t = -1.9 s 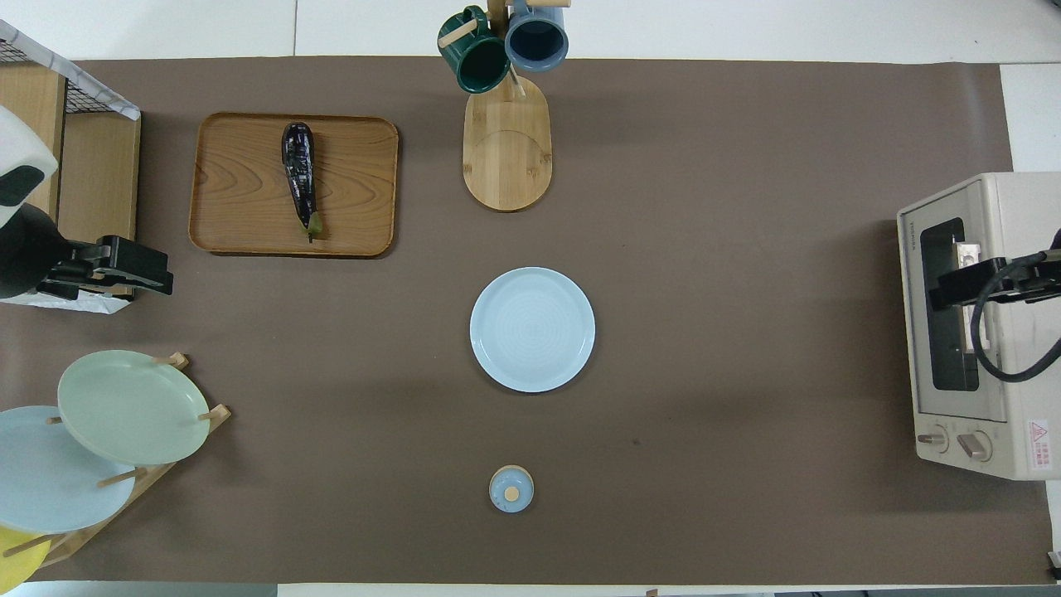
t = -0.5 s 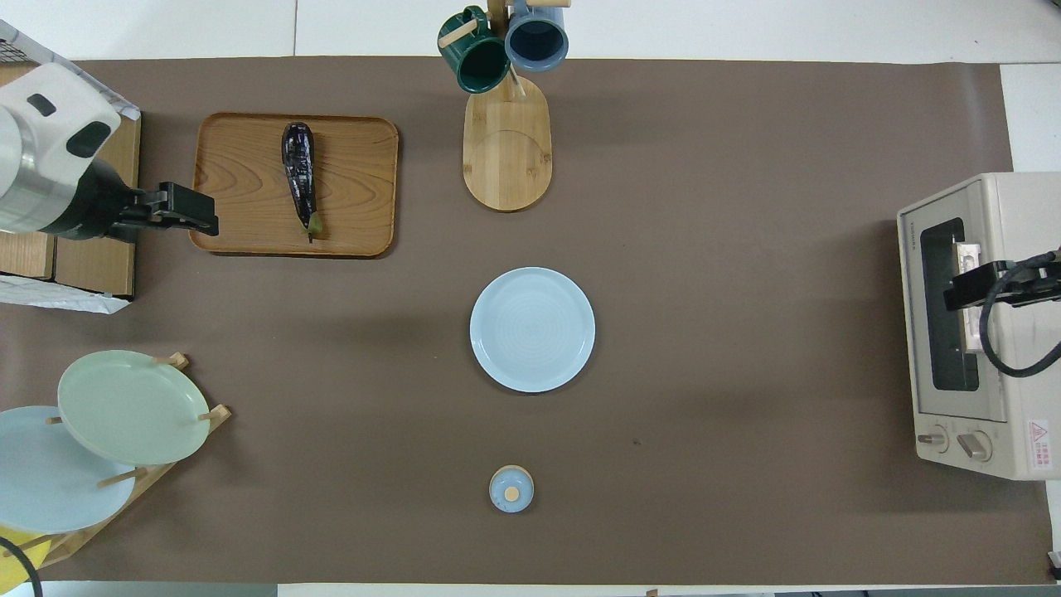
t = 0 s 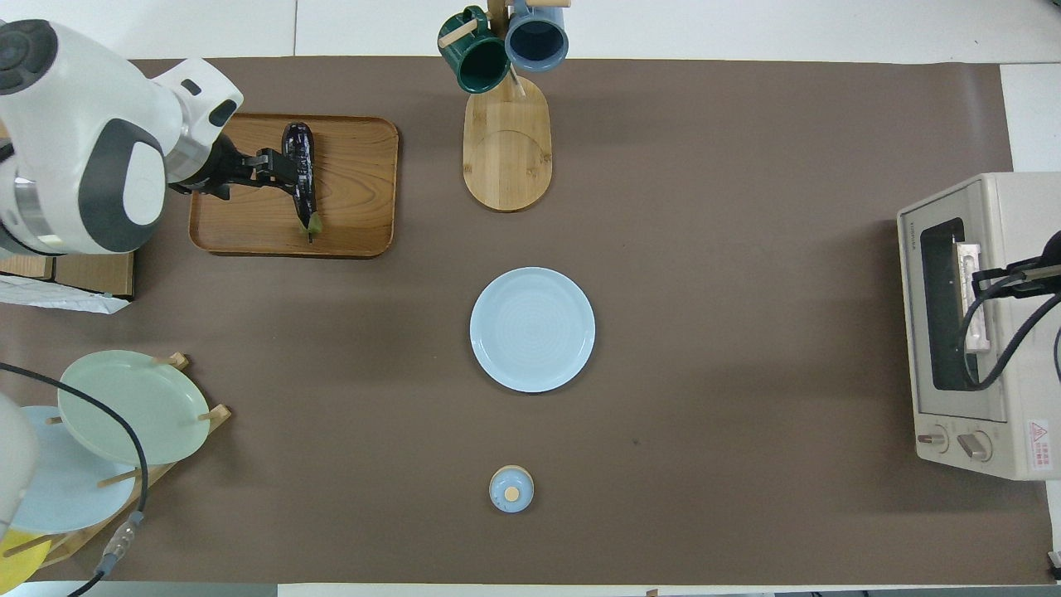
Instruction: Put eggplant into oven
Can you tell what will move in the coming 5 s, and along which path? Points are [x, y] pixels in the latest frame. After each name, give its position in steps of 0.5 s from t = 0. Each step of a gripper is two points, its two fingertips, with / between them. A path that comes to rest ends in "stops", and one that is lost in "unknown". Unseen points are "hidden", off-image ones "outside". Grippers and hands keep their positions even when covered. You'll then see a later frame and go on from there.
dark purple eggplant: [300, 177] [300, 177] [300, 177] [300, 177] [290, 179] [370, 260] [426, 292] [478, 317] [530, 342] stops
oven door with glass window: [950, 302] [950, 302] [949, 302] [947, 302] [922, 303] [878, 308] [870, 309] [865, 311] stops
robot's left gripper: [289, 183]/[227, 189] [317, 156]/[259, 158] [321, 156]/[265, 158] [310, 158]/[282, 159] [303, 152]/[275, 158] [377, 228]/[343, 236] [506, 302]/[475, 306] [539, 319]/[510, 321] [540, 317]/[512, 319] [531, 298]/[473, 304] [392, 233]/[325, 244]
robot's right gripper: [982, 288]/[982, 288] [970, 298]/[969, 298] [980, 305]/[979, 305] [967, 305]/[966, 305] [917, 304]/[916, 304] [823, 297]/[822, 297] [794, 301]/[793, 301] [777, 297]/[776, 297] [765, 277]/[735, 282] [795, 271]/[737, 280] [697, 279]/[631, 286]

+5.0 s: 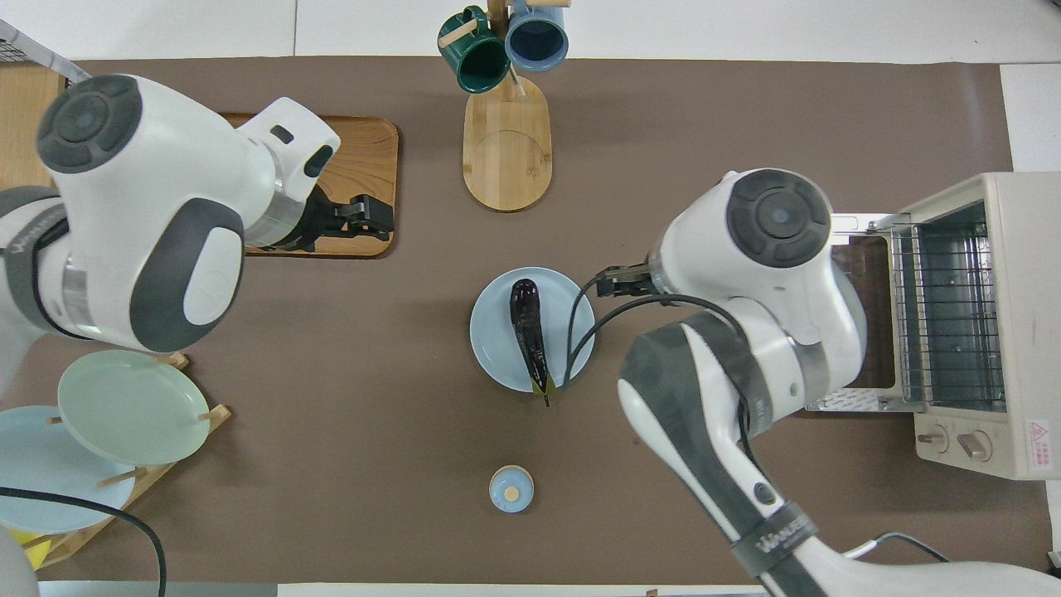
dark purple eggplant: [530, 338] [530, 338] [530, 338] [529, 338] [543, 335] [597, 310] hidden hidden hidden hidden hidden
light blue plate: [532, 328] [532, 328] [532, 328] [531, 328] [550, 327] [599, 305] hidden [948, 292] [944, 293] hidden [966, 297]
robot's left gripper: [386, 230]/[319, 242] [257, 233]/[180, 243] [223, 265]/[141, 274] [220, 261]/[137, 267] [222, 262]/[139, 267] [222, 267]/[139, 272] [222, 267]/[139, 272] [216, 266]/[131, 271] stops
robot's right gripper: [689, 281]/[622, 287] [501, 314]/[437, 318] [476, 333]/[437, 339] [480, 343]/[464, 345] [494, 338]/[492, 338] [627, 284]/[625, 284] [812, 302]/[810, 302] [890, 310]/[888, 311] [896, 314]/[877, 319] [865, 294]/[842, 300] [775, 297]/[774, 297]

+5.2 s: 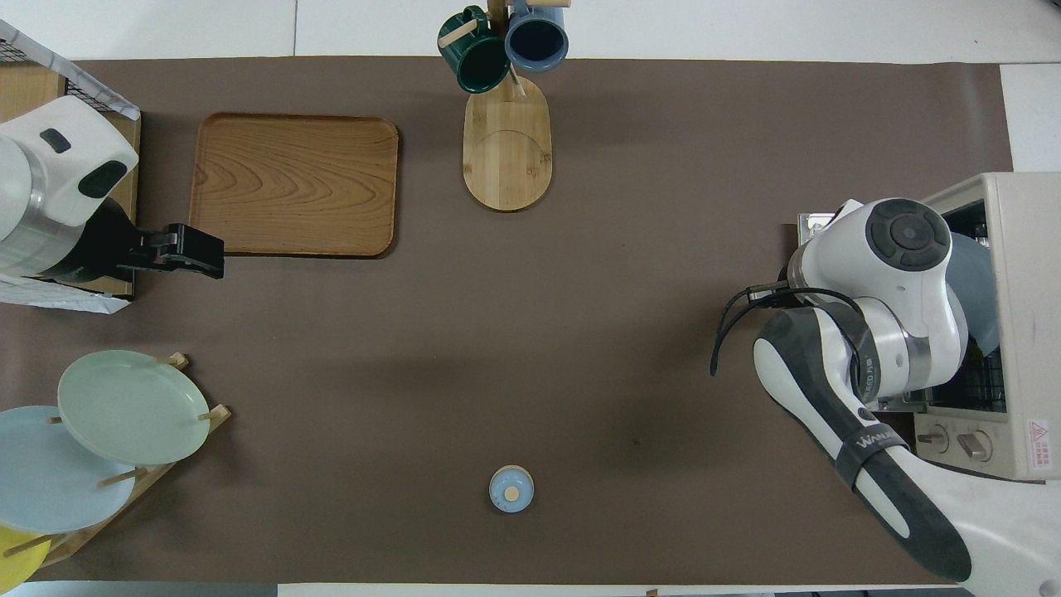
oven door with glass window: [860, 312] [861, 312] [865, 311] [889, 308] [946, 302] stops
robot's right gripper: [774, 301]/[774, 301] [784, 312]/[784, 312] [793, 311]/[792, 311] [840, 290]/[839, 290] [958, 278]/[958, 279] [970, 267]/[957, 271] [1018, 267]/[962, 277] [1034, 267]/[944, 280] [1048, 274]/[955, 286] [1057, 265]/[965, 274] [1043, 260]/[954, 267]

